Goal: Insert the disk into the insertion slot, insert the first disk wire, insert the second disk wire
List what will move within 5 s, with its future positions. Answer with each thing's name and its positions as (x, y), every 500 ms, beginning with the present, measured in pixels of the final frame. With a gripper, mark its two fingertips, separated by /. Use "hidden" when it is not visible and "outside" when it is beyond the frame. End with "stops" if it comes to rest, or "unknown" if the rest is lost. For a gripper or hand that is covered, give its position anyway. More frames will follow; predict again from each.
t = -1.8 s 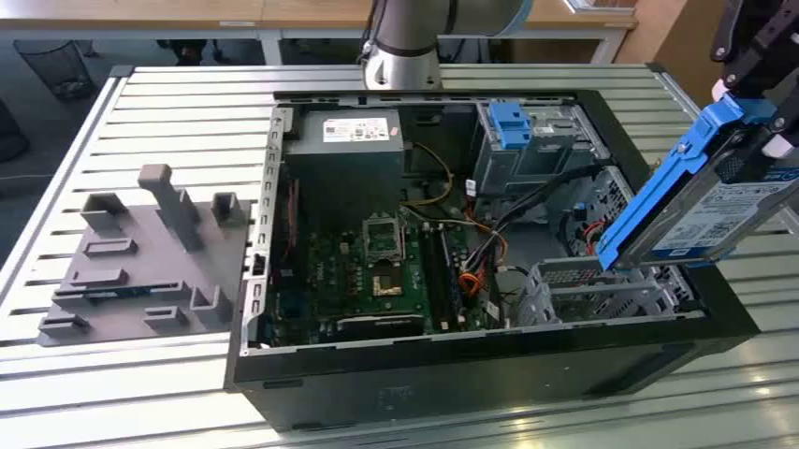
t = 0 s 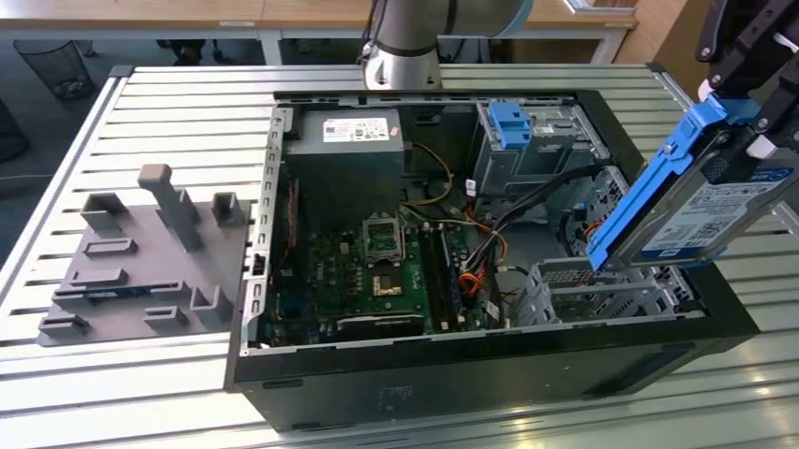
hard disk in blue caddy: (707, 190) (698, 190) (689, 191) (683, 195) (679, 197) (676, 199) (673, 200) (670, 202) (667, 203) stops
gripper: (694, 142)/(718, 171) (681, 138)/(703, 168) (672, 146)/(693, 175) (664, 151)/(685, 181) (661, 155)/(681, 185) (657, 158)/(677, 188) (654, 160)/(673, 189) (651, 160)/(670, 189) (649, 162)/(667, 191) (646, 164)/(664, 193) (643, 166)/(661, 195)

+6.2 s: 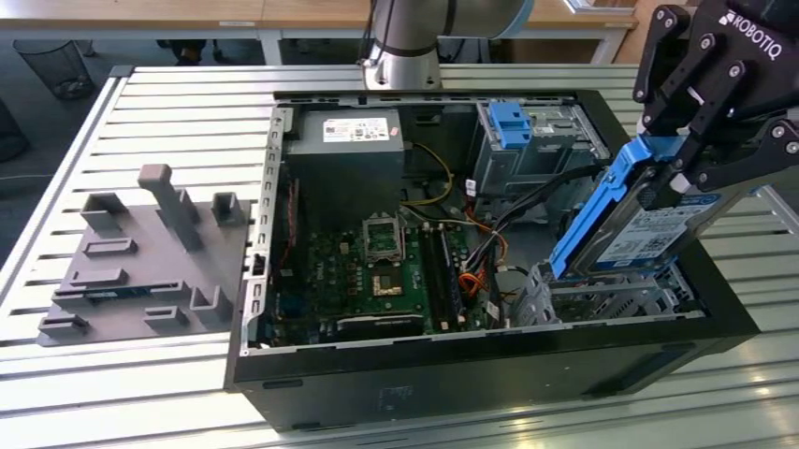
hard disk in blue caddy: (655, 210) (653, 211) (650, 213) (648, 215) (646, 216) (644, 218) (641, 220) (639, 222) (637, 224) stops
gripper: (635, 171)/(652, 199) (632, 172)/(648, 200) (629, 175)/(645, 202) (627, 177)/(643, 205) (625, 179)/(641, 207) (624, 182)/(639, 209) (622, 184)/(638, 211) (620, 187)/(635, 214) (618, 190)/(633, 217) (616, 193)/(631, 220) (615, 195)/(629, 222)

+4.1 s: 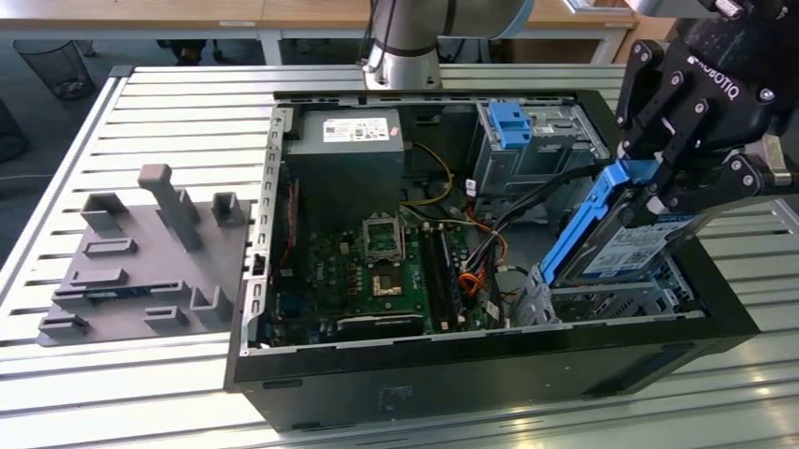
hard disk in blue caddy: (637, 224) (634, 227) (632, 229) (631, 230) (630, 232) (628, 233) (627, 234) (625, 235) stops
gripper: (618, 191)/(633, 218) (616, 193)/(631, 220) (614, 196)/(629, 223) (613, 198)/(628, 225) (612, 199)/(626, 226) (611, 201)/(625, 228) (610, 203)/(624, 230) (609, 204)/(623, 231) stops

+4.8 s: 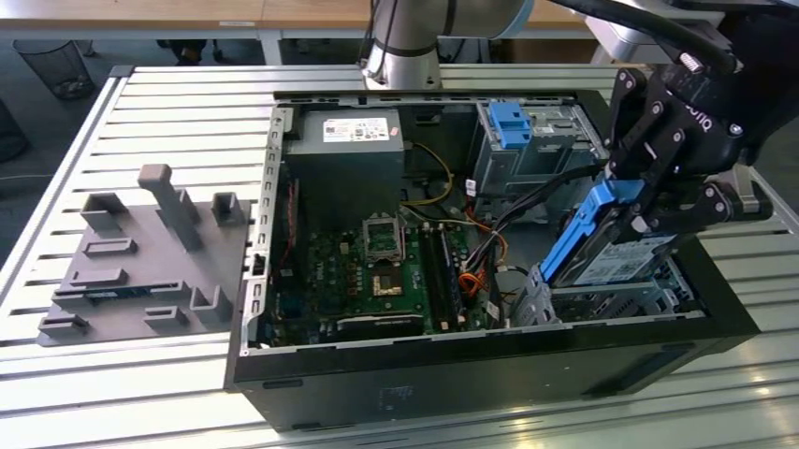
hard disk in blue caddy: (622, 238) (621, 239) (619, 241) (618, 242) (616, 244) (614, 246) (613, 247) (611, 250) (609, 251) stops
gripper: (606, 208)/(620, 235) (605, 210)/(618, 236) (604, 211)/(617, 238) (602, 213)/(616, 240) (601, 216)/(614, 242) (599, 218)/(612, 244) (598, 220)/(610, 247) (596, 223)/(609, 249) (594, 226)/(607, 252) stops

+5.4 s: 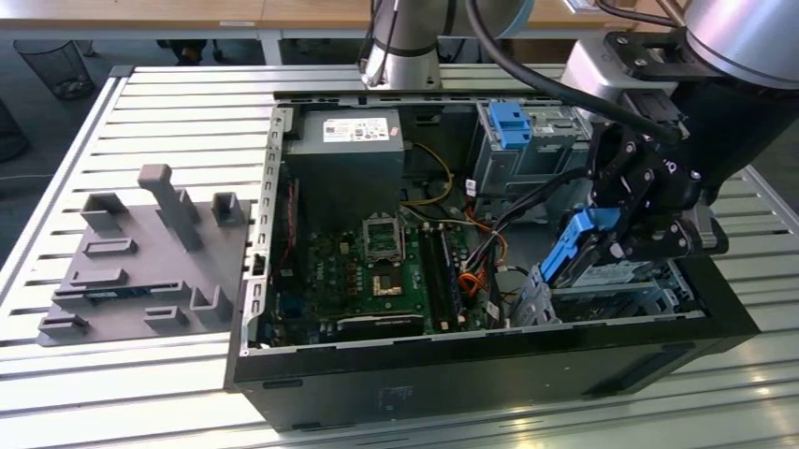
hard disk in blue caddy: (604, 257) (602, 260) (600, 262) (597, 266) (591, 275) (584, 283) (578, 292) stops
gripper: (590, 232)/(601, 258) (588, 235)/(599, 261) (586, 238)/(597, 264) (584, 240)/(596, 268) (580, 236)/(597, 275) (581, 243)/(593, 272) (583, 253)/(588, 265) (585, 259)/(585, 260) stops

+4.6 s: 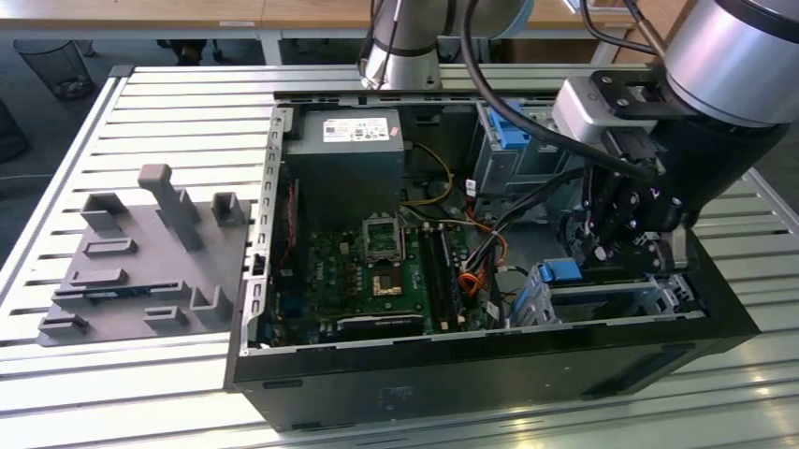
gripper: (587, 260)/(587, 260) (589, 259)/(589, 260) (591, 259)/(591, 260) (594, 259)/(594, 260) (598, 259)/(598, 259) (605, 258)/(605, 259) (612, 257)/(612, 258) (620, 256)/(620, 257) (622, 256)/(622, 256) stops

